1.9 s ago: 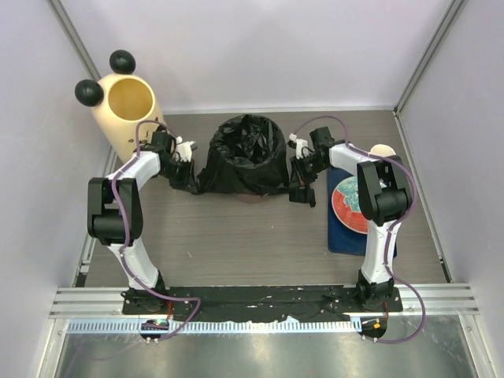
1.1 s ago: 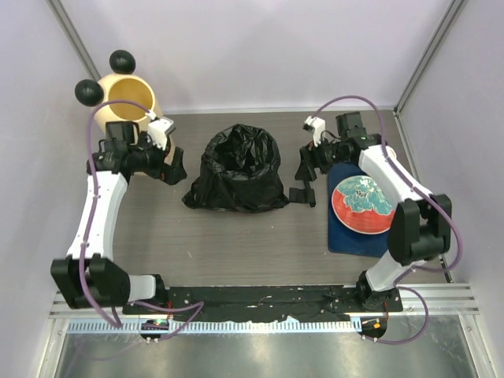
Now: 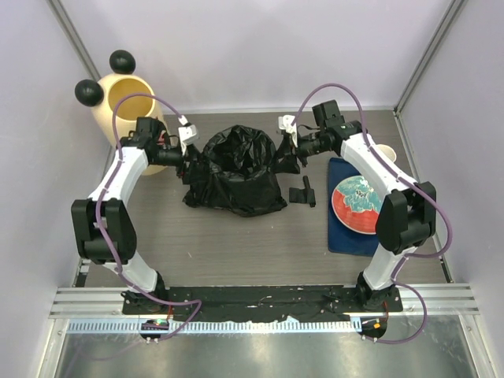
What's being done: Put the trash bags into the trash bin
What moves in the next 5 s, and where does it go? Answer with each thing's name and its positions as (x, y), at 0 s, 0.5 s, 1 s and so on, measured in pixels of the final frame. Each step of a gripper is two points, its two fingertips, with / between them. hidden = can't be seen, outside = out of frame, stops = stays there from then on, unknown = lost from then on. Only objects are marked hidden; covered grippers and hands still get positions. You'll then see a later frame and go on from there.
black trash bag: (238, 173) (239, 176) (241, 179) (241, 182) (241, 182) (241, 182) (241, 182) (241, 182) (240, 183) (239, 179) (239, 176)
robot's left gripper: (207, 162)/(211, 178) (209, 179)/(209, 180) (200, 193)/(200, 193) (191, 177)/(192, 193) (208, 172)/(209, 176) (208, 184)/(208, 184) (192, 157)/(199, 175) (172, 144)/(192, 156) (170, 150)/(192, 157) (166, 152)/(189, 157) (166, 146)/(189, 151)
robot's right gripper: (274, 171)/(274, 159) (277, 170)/(277, 170) (284, 186)/(284, 186) (290, 188)/(293, 172) (277, 168)/(277, 168) (281, 177)/(281, 177) (298, 179)/(303, 167) (241, 126)/(245, 116) (243, 170)/(245, 167) (251, 191)/(252, 188) (253, 195)/(254, 193)

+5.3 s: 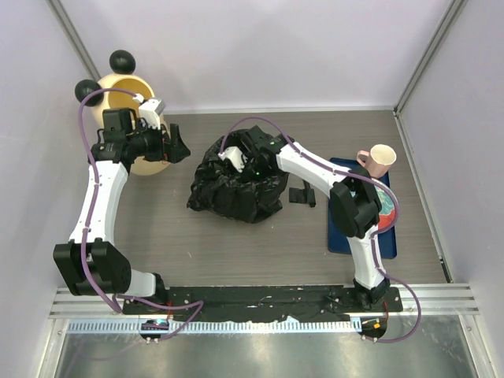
robot's left gripper: (167, 146)/(190, 151) (170, 144)/(192, 150) (223, 118)/(235, 138) (237, 180)/(242, 193) (234, 193)/(238, 206) (234, 189)/(239, 203) (232, 182)/(238, 199) (239, 187)/(244, 202) (241, 196)/(242, 199) (237, 194)/(238, 196) (237, 183)/(238, 186)
robot's right gripper: (250, 195)/(251, 194) (244, 185)/(244, 184) (264, 110)/(265, 110) (299, 116)/(301, 115) (302, 117)/(304, 116) (299, 120)/(301, 120) (296, 122)/(298, 122) (289, 127)/(292, 126) (273, 143)/(277, 140) (271, 149)/(271, 149) (277, 151)/(286, 143)

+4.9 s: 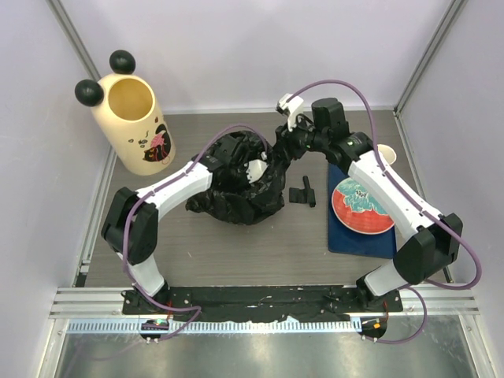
black trash bag: (240, 180) (246, 176) (250, 172) (250, 171) (249, 171) (247, 173) (248, 170) (248, 169) (248, 169) (259, 169) (258, 170)
robot's left gripper: (238, 183)/(238, 186) (240, 172)/(241, 175) (237, 186)/(237, 187) (237, 184)/(237, 185) (238, 186)/(238, 188) (236, 187)/(236, 187) (241, 180)/(241, 180) (247, 174)/(247, 175) (250, 155)/(255, 159) (237, 126)/(243, 127) (219, 131)/(227, 134)
robot's right gripper: (273, 151)/(280, 143) (273, 166)/(283, 155) (291, 166)/(302, 150) (261, 180)/(264, 159) (255, 190)/(254, 189) (253, 190)/(253, 188) (257, 192)/(257, 190) (261, 193)/(261, 191) (259, 192)/(258, 189) (265, 195)/(265, 192) (263, 198)/(263, 176)

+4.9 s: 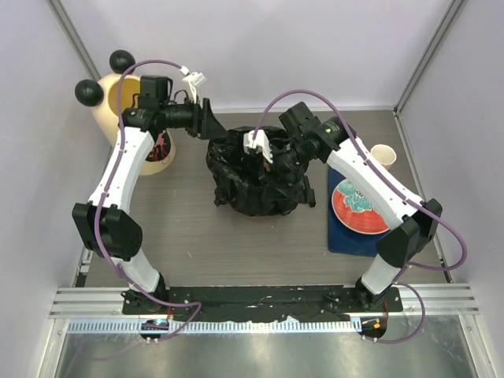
robot's left gripper: (221, 129)/(228, 133) (210, 154)/(214, 160) (218, 153)/(220, 155) (221, 157)/(222, 157) (223, 176)/(229, 177) (192, 158)/(201, 164) (193, 166)/(203, 173) (191, 173)/(201, 180) (191, 168)/(201, 174) (196, 144)/(205, 150) (210, 159)/(215, 161)
robot's right gripper: (264, 200)/(264, 178) (294, 135)/(303, 123) (299, 146)/(303, 144) (291, 144)/(299, 140) (294, 152)/(301, 148) (294, 158)/(304, 153) (250, 142)/(252, 137) (258, 195)/(261, 189) (246, 170)/(250, 162) (263, 128)/(273, 117) (265, 149)/(272, 141)

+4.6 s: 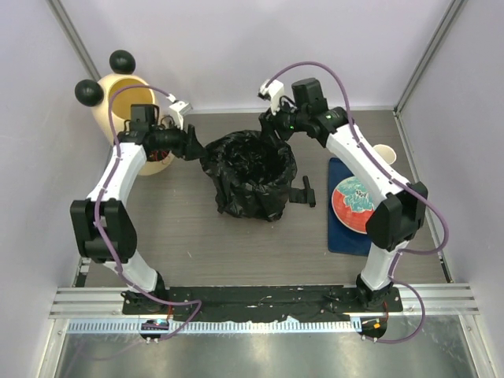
yellow bin cover with black ball ears: (131, 119) (131, 119) (131, 119) (131, 119) (131, 119) (131, 119) (131, 119) (130, 120) (130, 115) (139, 31) (198, 40)
robot's left gripper: (201, 148)/(209, 153) (207, 158)/(215, 162) (181, 112)/(194, 123) (190, 136)/(202, 143) (184, 123)/(199, 133) (139, 102)/(161, 112) (129, 88)/(149, 107) (101, 77)/(115, 99) (110, 74)/(111, 75) outside outside
robot's right gripper: (261, 139)/(270, 128) (264, 153)/(274, 140) (261, 142)/(275, 124) (244, 168)/(246, 158) (255, 194)/(258, 183) (245, 170)/(252, 148) (248, 161)/(258, 140) (254, 137)/(268, 119) (258, 137)/(273, 119) (278, 126)/(298, 109) (309, 123)/(335, 113)

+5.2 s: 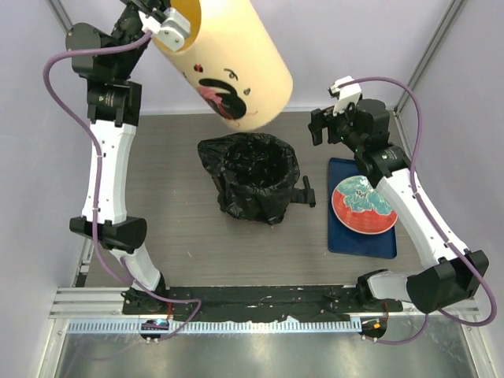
black trash bag: (251, 176) (251, 176) (251, 177) (251, 183) (249, 189) (249, 190) (249, 190) (248, 191) stops
yellow bin cover with black ball ears: (217, 46) (241, 90) (250, 104) (255, 120) (254, 152) (250, 168) (250, 172) (247, 172) (245, 175) (246, 180) (246, 180)
robot's left gripper: outside (234, 17)/(234, 18) (248, 29)/(249, 31) (264, 46)/(264, 48) (256, 110)/(256, 122) (258, 164)/(256, 175) (255, 173)/(254, 184) (263, 166)/(265, 175) (258, 165)/(263, 183) (263, 170)/(261, 188) (232, 211)/(231, 218)
robot's right gripper: (311, 125)/(337, 115) (322, 125)/(350, 117) (322, 129)/(350, 120) (322, 130)/(350, 121) (318, 135)/(346, 125) (298, 166)/(317, 153) (293, 179)/(308, 168) (284, 164)/(298, 157) (279, 157)/(293, 150) (287, 162)/(303, 154) (292, 181)/(306, 171)

